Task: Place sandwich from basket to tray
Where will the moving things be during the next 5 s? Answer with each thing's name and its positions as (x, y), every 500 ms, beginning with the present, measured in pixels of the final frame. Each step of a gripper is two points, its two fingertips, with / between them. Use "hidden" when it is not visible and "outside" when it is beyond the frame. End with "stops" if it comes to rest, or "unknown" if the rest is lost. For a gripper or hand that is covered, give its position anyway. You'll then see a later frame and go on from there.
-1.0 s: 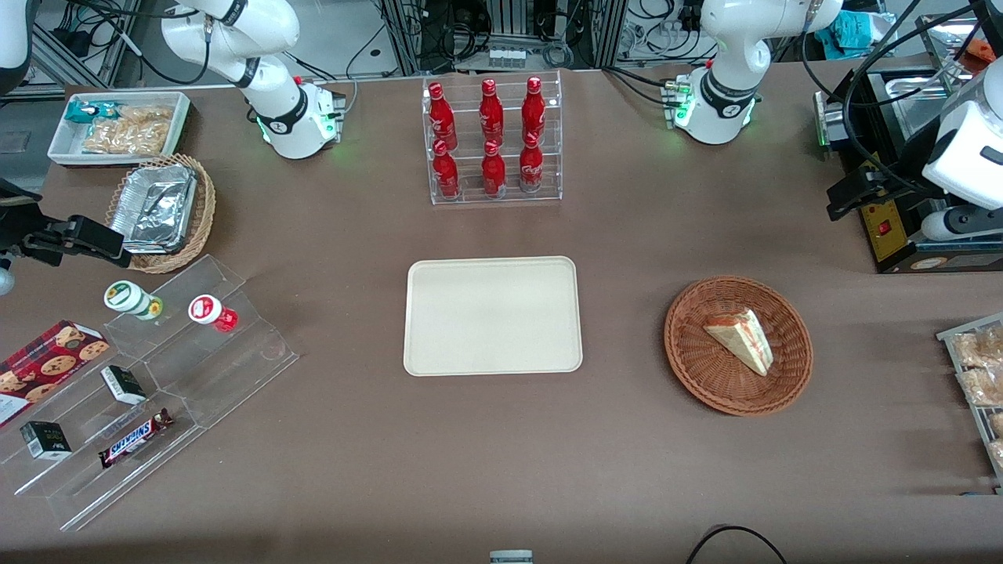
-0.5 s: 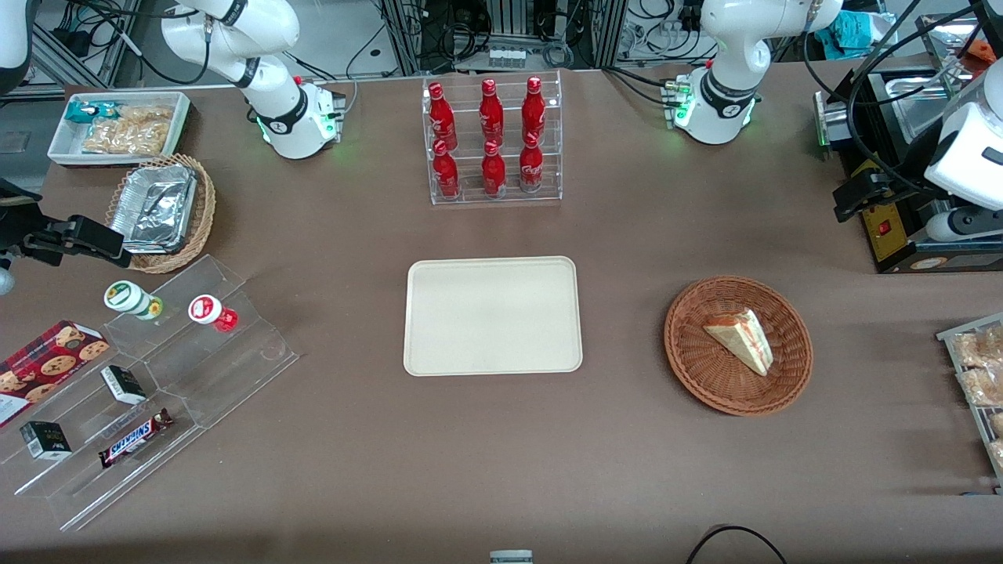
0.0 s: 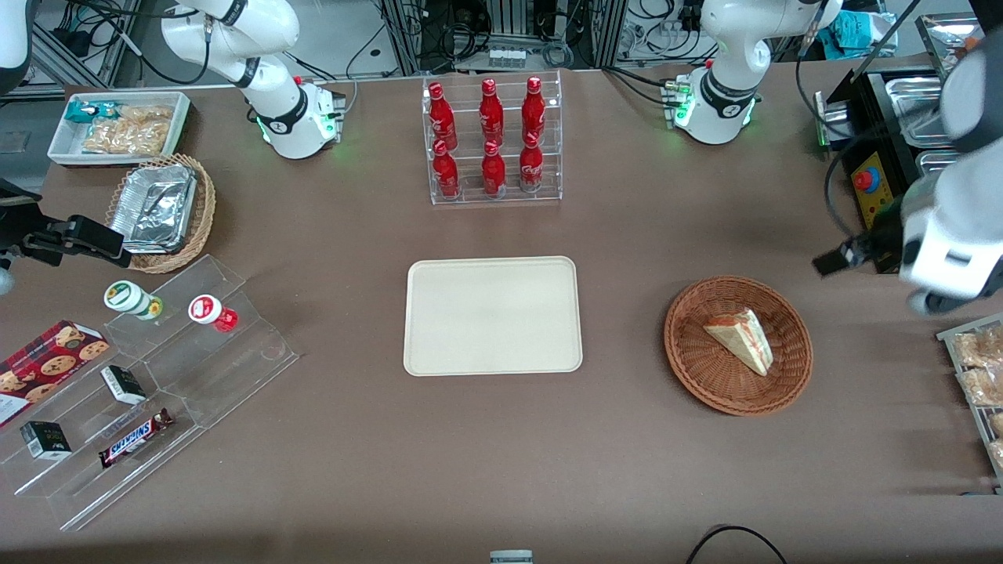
triangular sandwich: (741, 338) (741, 338) (741, 338) (742, 339) (734, 339) (675, 332) (562, 326) (507, 320) stops
gripper: (819, 267)/(872, 240) (766, 345)/(796, 308) (740, 347)/(763, 310) (732, 337)/(753, 303) (740, 334)/(746, 323) (665, 318)/(675, 309) (536, 304)/(547, 299) (497, 297)/(508, 295) (497, 301)/(514, 297) (502, 299)/(547, 288) (610, 306)/(663, 293)

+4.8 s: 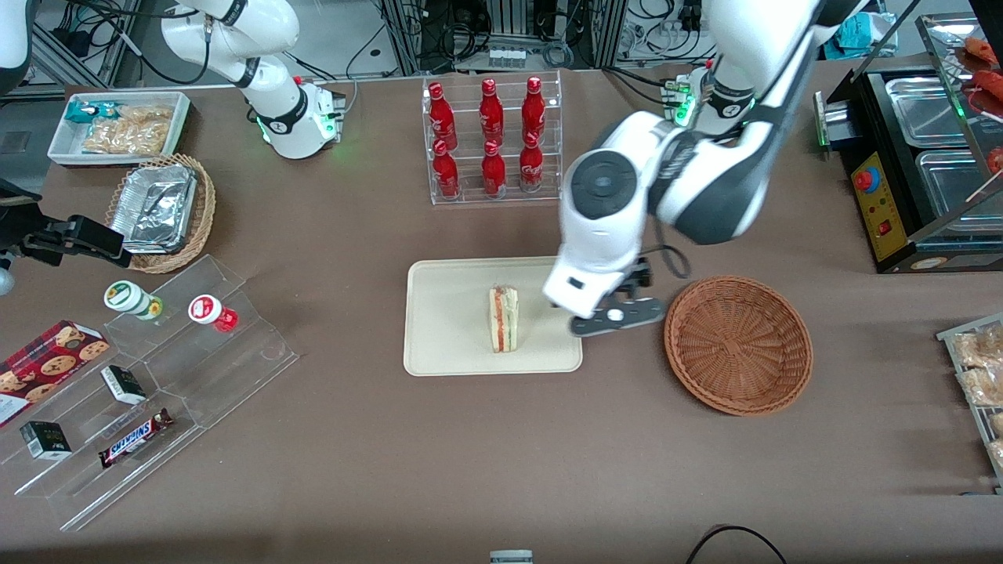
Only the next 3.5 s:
gripper: (574, 305)/(626, 293) (678, 285)/(735, 273) (769, 240)/(832, 232) (792, 236)/(855, 228) (810, 233)/(874, 227) (805, 218)/(869, 212) (814, 218)/(879, 215) (834, 220)/(897, 215)

